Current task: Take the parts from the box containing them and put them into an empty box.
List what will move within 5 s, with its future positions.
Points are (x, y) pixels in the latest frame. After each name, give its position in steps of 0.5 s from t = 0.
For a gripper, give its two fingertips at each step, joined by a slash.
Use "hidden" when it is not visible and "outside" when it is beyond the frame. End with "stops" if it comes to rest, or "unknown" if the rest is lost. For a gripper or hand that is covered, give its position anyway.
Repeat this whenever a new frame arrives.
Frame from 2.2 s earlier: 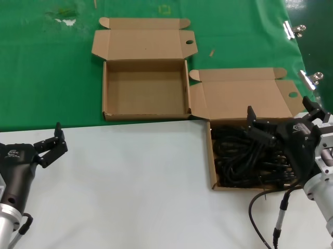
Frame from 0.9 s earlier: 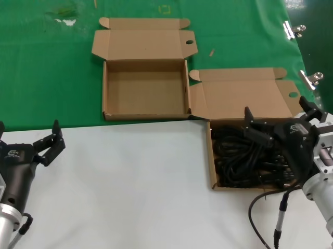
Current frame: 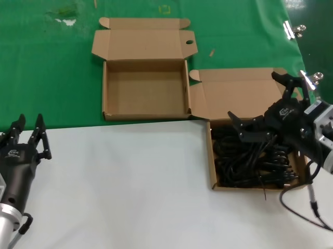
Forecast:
bundled black power cable: (251, 156) (251, 156) (251, 156) (251, 156) (251, 156) (251, 156) (250, 155) (250, 155) (252, 157) (252, 155) (242, 140)
robot's left gripper: (21, 116)/(40, 116) (28, 115)/(33, 115) stops
robot's right gripper: (230, 114)/(272, 76) (227, 141)/(244, 86) (237, 153)/(225, 102) (253, 153)/(226, 114) (264, 162)/(233, 127) (270, 168)/(239, 134) (267, 167)/(240, 137) (260, 164)/(239, 141) (261, 166)/(253, 156) (258, 162)/(255, 159) (253, 145)/(251, 141)

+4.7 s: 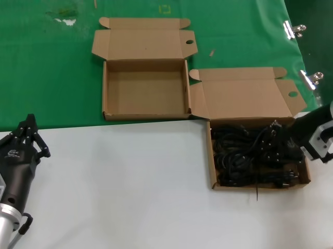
bundled black power cable: (251, 153) (237, 132) (218, 111) (188, 92) (173, 90) (158, 87) (149, 87) (150, 100) stops
robot's right gripper: (257, 158)/(254, 154) (249, 137)/(247, 133) (222, 113)/(221, 109) (185, 90)/(184, 85) (155, 81)/(154, 77) (147, 85)/(146, 81) (145, 92)/(144, 87) (149, 93)/(147, 85) (156, 84)/(153, 67) (169, 80)/(170, 43) (196, 77)/(210, 30)

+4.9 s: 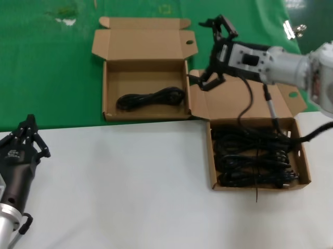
robot's left gripper: (29, 115)/(32, 115) (29, 115)/(32, 115) (29, 115)/(32, 115) (27, 115)/(34, 115) (20, 116)/(40, 116) (8, 119)/(50, 119) outside/(56, 123) stops
robot's right gripper: (189, 75)/(200, 29) (227, 90)/(248, 41) (240, 104)/(270, 56) (239, 105)/(270, 58) (233, 104)/(269, 62) (231, 104)/(273, 69) (233, 104)/(281, 77) (241, 106)/(293, 89) (251, 109)/(304, 100) stops

